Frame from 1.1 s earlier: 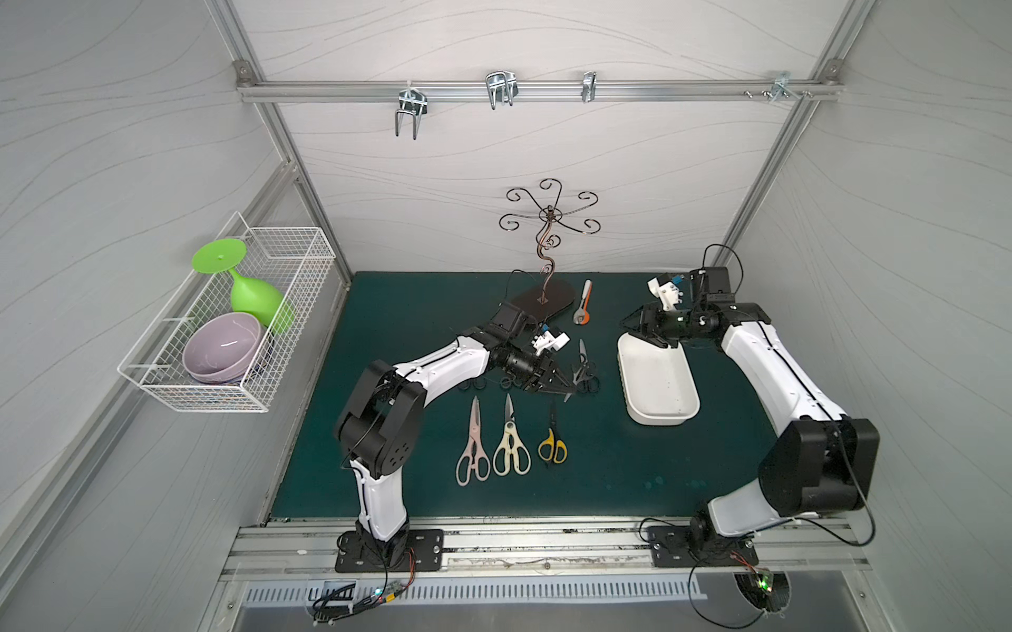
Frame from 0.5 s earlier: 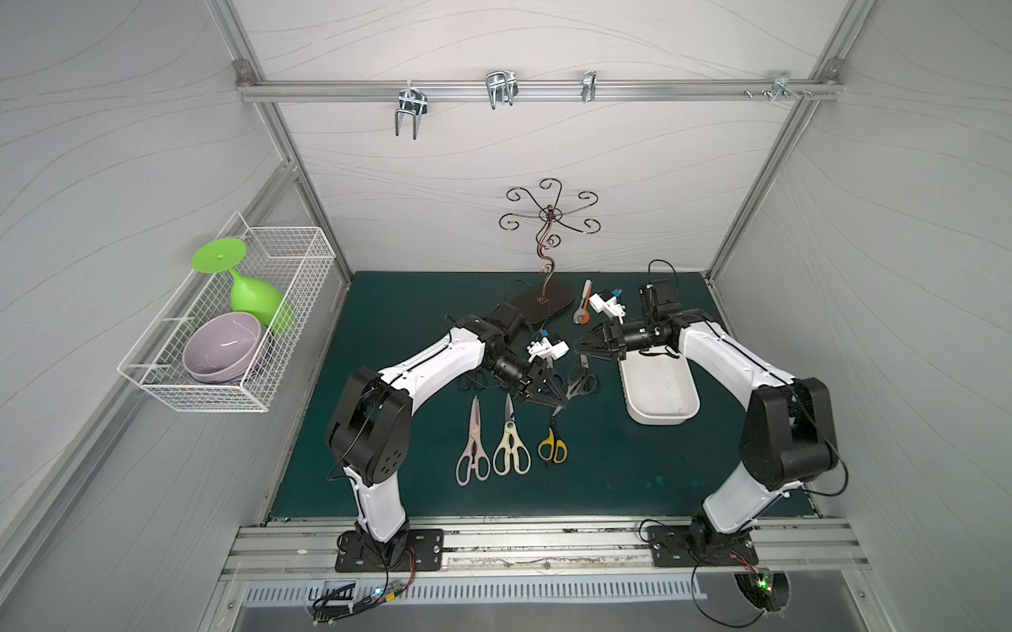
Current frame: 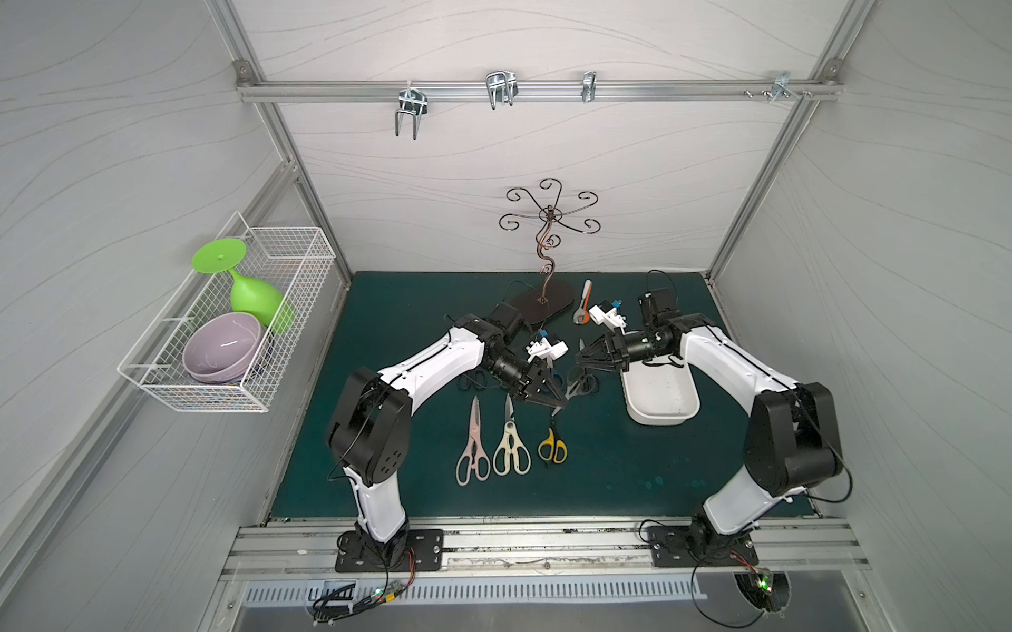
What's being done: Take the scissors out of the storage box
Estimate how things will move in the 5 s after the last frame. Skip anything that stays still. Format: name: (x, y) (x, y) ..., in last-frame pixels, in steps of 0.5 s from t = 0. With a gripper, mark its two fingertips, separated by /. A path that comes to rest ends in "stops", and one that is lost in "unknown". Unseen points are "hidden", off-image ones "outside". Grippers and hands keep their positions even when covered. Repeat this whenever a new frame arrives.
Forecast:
small black scissors: (571, 392) (569, 392) (570, 394) (571, 396) (580, 403) (601, 410) (616, 411) (614, 423) (610, 436) stops
left gripper: (563, 406)/(566, 400) (561, 403)/(564, 397) (551, 395)/(558, 385) (542, 387)/(551, 373) (537, 383)/(548, 367) (530, 378)/(539, 362) (523, 374)/(531, 359) (522, 374)/(530, 359) (521, 375)/(529, 359) (518, 374)/(525, 358) (504, 366)/(510, 349)
right gripper: (574, 359)/(580, 368) (574, 365)/(579, 373) (577, 368)/(581, 374) (579, 370)/(583, 376) (592, 381)/(595, 386) (611, 395)/(614, 401) (623, 405)/(626, 411) (624, 422)/(625, 428) (623, 442)/(621, 447) (619, 435)/(619, 441) (601, 412)/(612, 423)

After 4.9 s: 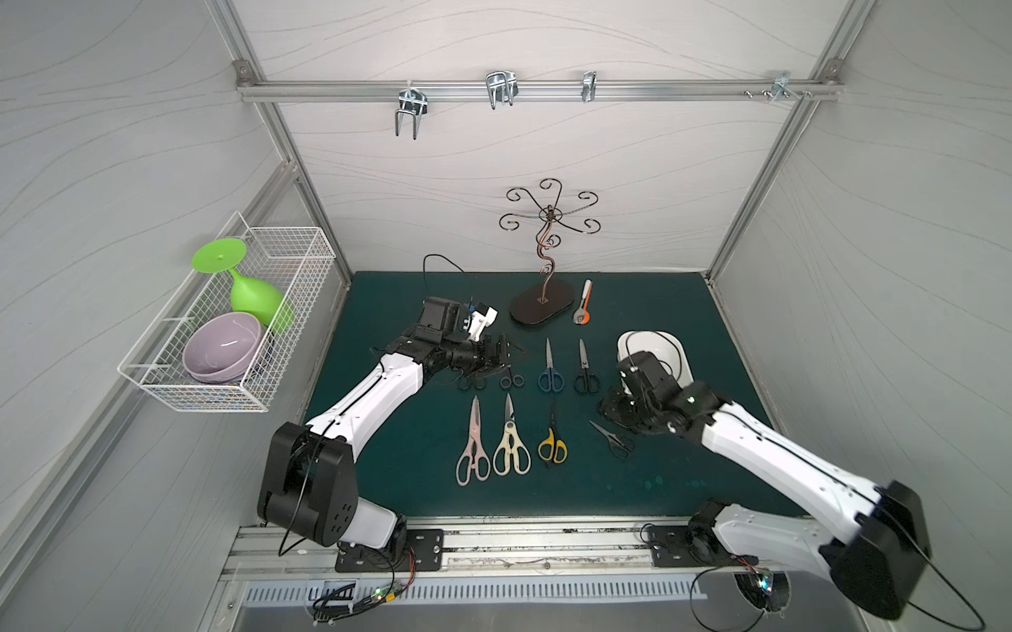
left gripper: (508, 365)/(514, 348) (489, 371)/(493, 352) (489, 371)/(493, 352) (487, 371)/(492, 351) (485, 371)/(490, 351) (485, 371)/(490, 351) (485, 371)/(490, 351) (485, 371)/(490, 351) (479, 369)/(483, 348) (454, 381)/(455, 361) (433, 381)/(430, 363)
right gripper: (601, 404)/(609, 417) (599, 442)/(623, 447) (599, 446)/(621, 450) (599, 442)/(620, 447) (588, 449)/(613, 453) (591, 435)/(618, 438) (597, 439)/(625, 444) (590, 447)/(616, 451) (593, 407)/(602, 419) (630, 380)/(631, 398) (654, 360)/(651, 382)

